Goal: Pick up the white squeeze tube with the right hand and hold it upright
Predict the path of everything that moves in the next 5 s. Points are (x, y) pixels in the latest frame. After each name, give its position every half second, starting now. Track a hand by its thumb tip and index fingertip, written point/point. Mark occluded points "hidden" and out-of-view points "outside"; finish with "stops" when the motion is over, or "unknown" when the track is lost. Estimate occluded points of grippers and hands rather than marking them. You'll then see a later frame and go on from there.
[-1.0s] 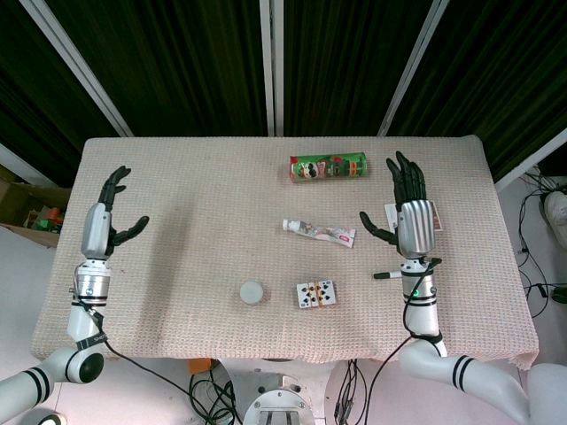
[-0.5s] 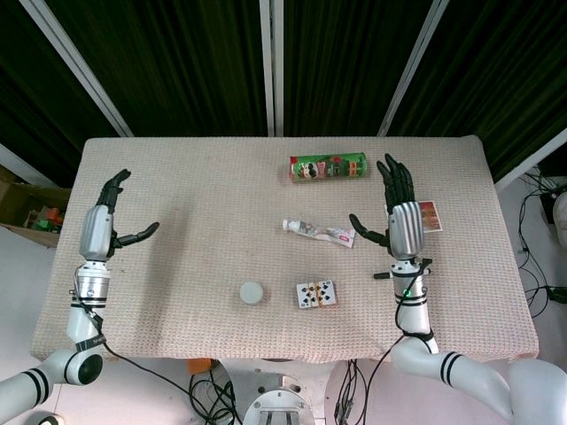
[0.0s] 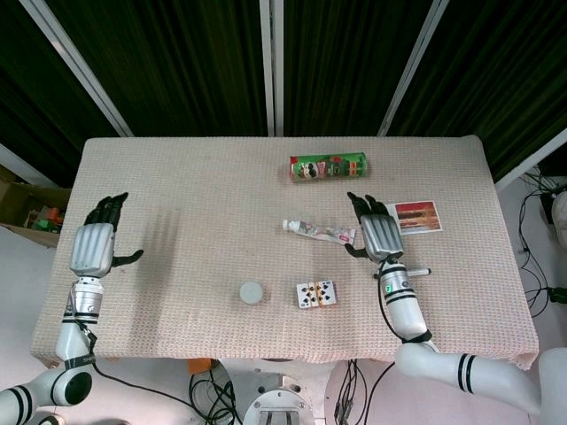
white squeeze tube: (319, 232) (319, 232) (319, 232) (319, 232) (319, 234) (319, 232) (316, 227) (304, 222) (286, 224) (278, 226) (275, 229)
left robot hand: (143, 251)/(128, 193) (144, 252)/(128, 195) (144, 251)/(128, 193) (142, 251)/(125, 192) (143, 251)/(127, 194) (146, 251)/(129, 193) (157, 241)/(138, 185) (184, 217)/(173, 169) (222, 193)/(249, 165) (244, 202)/(259, 168) (257, 206)/(270, 170)
right robot hand: (346, 244)/(348, 193) (323, 247)/(322, 212) (318, 246)/(318, 217) (315, 243)/(316, 220) (315, 240)/(316, 224) (315, 235)/(317, 223) (312, 230)/(314, 218) (303, 228)/(304, 213) (285, 230)/(286, 215) (272, 231)/(273, 217) (266, 233)/(267, 218)

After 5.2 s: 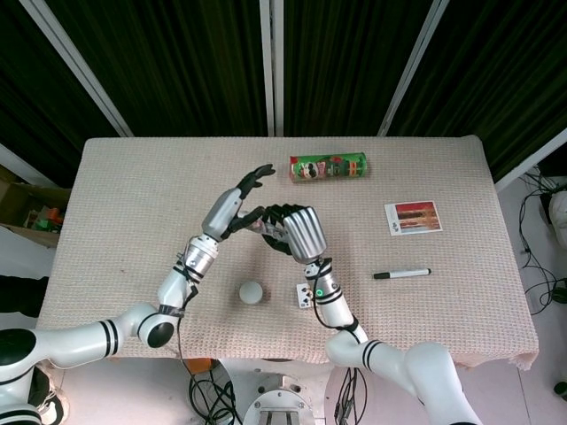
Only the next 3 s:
white squeeze tube: (274, 230) (272, 231) (271, 232) (271, 232) (281, 231) (297, 230) (301, 232)
left robot hand: (262, 208)/(275, 171) (267, 212)/(278, 170) (270, 216)/(277, 167) (272, 217)/(274, 164) (243, 204)/(240, 153) (181, 191)/(175, 148) (159, 201)/(156, 164)
right robot hand: (263, 234)/(264, 219) (261, 235)/(263, 220) (258, 235)/(261, 220) (259, 234)/(261, 219) (269, 233)/(272, 218) (288, 233)/(292, 219) (294, 235)/(296, 220)

